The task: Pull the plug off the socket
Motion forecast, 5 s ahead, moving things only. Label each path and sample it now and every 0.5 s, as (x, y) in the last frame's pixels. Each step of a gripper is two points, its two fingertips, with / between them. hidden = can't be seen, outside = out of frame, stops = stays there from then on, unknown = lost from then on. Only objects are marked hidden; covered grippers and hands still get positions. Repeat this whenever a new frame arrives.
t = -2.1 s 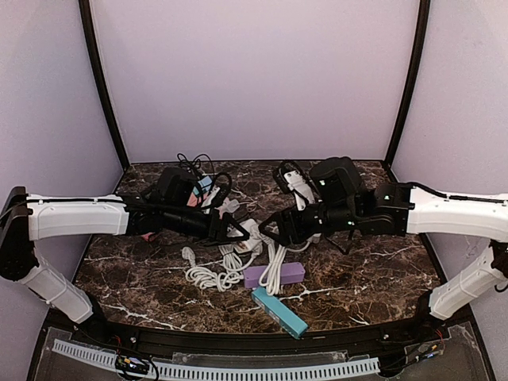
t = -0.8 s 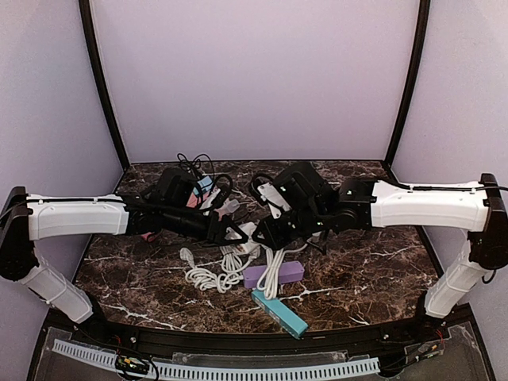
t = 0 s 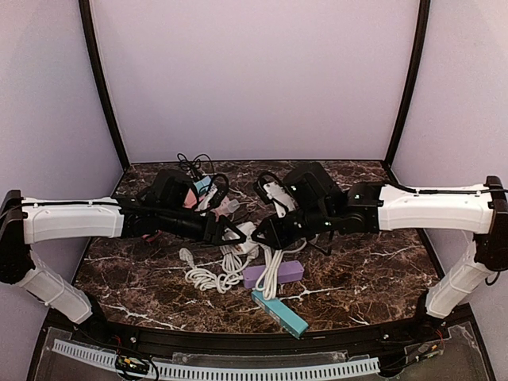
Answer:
robot's right gripper: (255, 236)/(259, 235) (254, 238)/(258, 236) (250, 233)/(271, 225) (244, 239)/(262, 231) (242, 237)/(258, 230) (244, 239)/(256, 233) (243, 239)/(256, 231) (244, 238)/(252, 233) (246, 237)/(253, 233) (243, 238)/(251, 234) (248, 236)/(255, 233)

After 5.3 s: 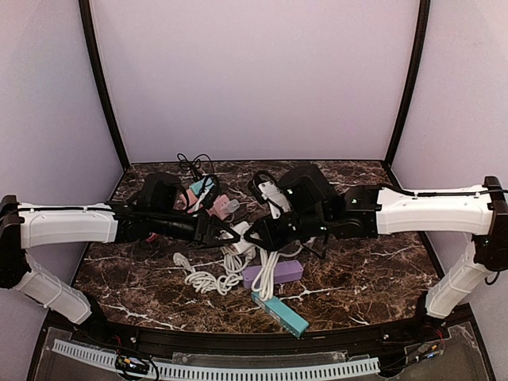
robot's right gripper: (247, 236)/(254, 233) (243, 250)/(262, 240) (249, 248)/(253, 246) (250, 249)/(253, 248) (249, 249)/(253, 247) (250, 247)/(254, 245) (251, 244)/(254, 243) (250, 246)/(254, 244) (250, 243)/(253, 241) stops

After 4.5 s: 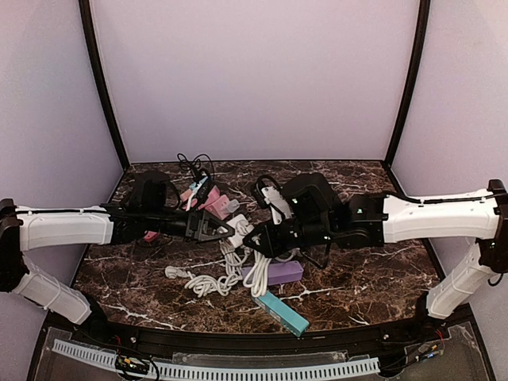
white cube socket: (236, 230) (237, 233) (237, 233) (236, 230) (235, 233) (235, 233) (233, 231) (226, 236) (221, 240) (219, 232) (214, 222)
white plug of white power strip: (245, 229) (246, 231) (246, 231) (245, 229) (245, 231) (245, 231) (244, 229) (251, 223) (264, 218) (289, 213) (313, 228)
robot's left gripper: (227, 234)/(232, 232) (227, 238)/(232, 234) (227, 239)/(232, 235) (225, 235)/(230, 233) (226, 237)/(231, 233) (224, 239)/(229, 235) (223, 235)/(228, 233) (222, 237)/(227, 234) (211, 245)/(219, 239) (210, 233)/(216, 228) (206, 226)/(210, 221)
robot's right gripper: (247, 240)/(250, 239) (247, 244)/(250, 241) (248, 242)/(252, 240) (247, 239)/(250, 238) (247, 242)/(250, 240) (246, 242)/(249, 240) (246, 237)/(249, 237) (247, 239)/(250, 238) (262, 233)/(266, 232) (297, 214)/(300, 214) (314, 239)/(317, 238)

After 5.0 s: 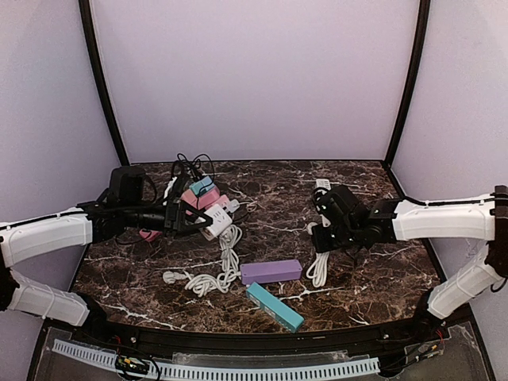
white cube socket: (214, 222) (213, 222) (214, 223) (219, 225) (223, 226) (223, 227) (224, 228) (226, 227) (227, 225) stops
white plug of white power strip: (313, 229) (306, 238) (302, 243) hidden hidden hidden hidden hidden hidden (302, 243) (302, 243)
white plug of purple power strip: (227, 231) (226, 231) (227, 233) (232, 234) (235, 236) (235, 236) (236, 236) (238, 236) stops
robot's left gripper: (206, 226)/(210, 221) (204, 226)/(209, 220) (203, 228)/(209, 219) (213, 233)/(218, 223) (216, 234)/(220, 224) (216, 234)/(220, 224) (216, 235)/(220, 225) (217, 234)/(222, 225) (216, 232)/(222, 224) (193, 223)/(212, 228) (203, 222)/(224, 236)
robot's right gripper: (314, 239)/(317, 238) (300, 246)/(319, 244) (300, 226)/(323, 221) (249, 242)/(268, 229) (231, 251)/(248, 240) (228, 247)/(238, 239) (233, 247)/(237, 243) (235, 247)/(239, 243) (236, 246)/(240, 242) (239, 245)/(243, 243) (237, 248)/(242, 246)

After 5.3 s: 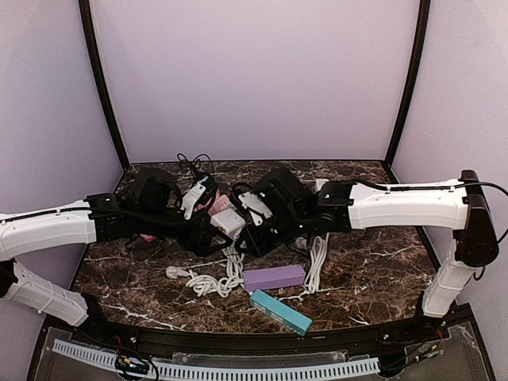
white cube socket: (227, 223) (226, 225) (225, 227) (225, 227) (224, 225) (223, 222) (225, 224) (227, 222) (226, 217) (223, 215) (220, 215)
white plug of purple power strip: (238, 233) (237, 233) (236, 233) (236, 233) (235, 232) (234, 229) (236, 229) (239, 227) (239, 221) (235, 219) (232, 220)
robot's left gripper: (210, 227)/(231, 243) (217, 230)/(231, 242) (216, 234)/(228, 244) (215, 234)/(226, 244) (213, 232)/(226, 242) (212, 230)/(226, 238) (216, 231)/(228, 240) (215, 229)/(228, 237) (215, 224)/(228, 230) (213, 222)/(226, 228) (209, 221)/(220, 230)
robot's right gripper: (237, 249)/(241, 247) (236, 249)/(241, 247) (236, 249)/(240, 246) (236, 248)/(240, 245) (236, 247)/(240, 244) (236, 241)/(241, 239) (239, 242)/(243, 240) (240, 240)/(244, 239) (240, 232)/(245, 231) (238, 231)/(243, 229) (234, 233)/(238, 232)

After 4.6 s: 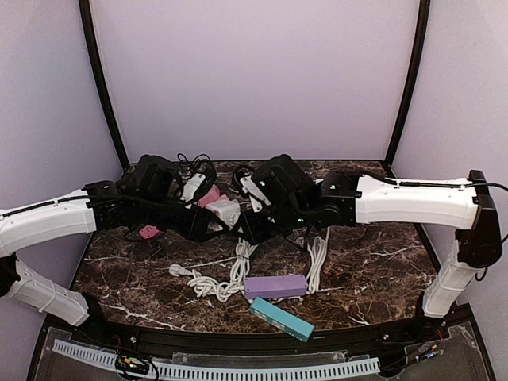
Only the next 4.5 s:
white cube socket: (223, 214) (220, 215) (207, 212) (198, 211) (195, 214) (190, 219) (187, 230) (182, 236) (168, 239) (158, 242)
white plug of white power strip: (302, 243) (302, 243) (302, 243) (302, 243) (304, 243) (314, 244) (328, 246) (334, 247) stops
white plug of purple power strip: (235, 218) (232, 220) (239, 217) (248, 215) (275, 209) (325, 197) (363, 192) (375, 201) (367, 227) (371, 244)
purple power strip: (275, 287) (275, 287) (275, 287) (276, 287) (279, 285) (295, 279) (324, 271) (337, 268) stops
teal power strip: (282, 319) (282, 319) (281, 319) (280, 319) (274, 319) (269, 308) (282, 286) (288, 276) stops
robot's left gripper: (212, 222)/(225, 228) (208, 221)/(220, 230) (207, 219)/(219, 225) (187, 221)/(201, 223) (185, 224)/(199, 226) (181, 228)/(194, 229) (177, 241)/(189, 240) (174, 244)/(187, 242) (160, 248)/(172, 243) (152, 252)/(162, 244)
robot's right gripper: (237, 231)/(242, 229) (233, 233)/(237, 232) (232, 229)/(237, 227) (253, 229)/(258, 227) (269, 224)/(274, 222) (332, 199)/(337, 198) (369, 189)/(373, 189) (366, 204)/(370, 204) (352, 213)/(378, 217) (358, 199)/(383, 205)

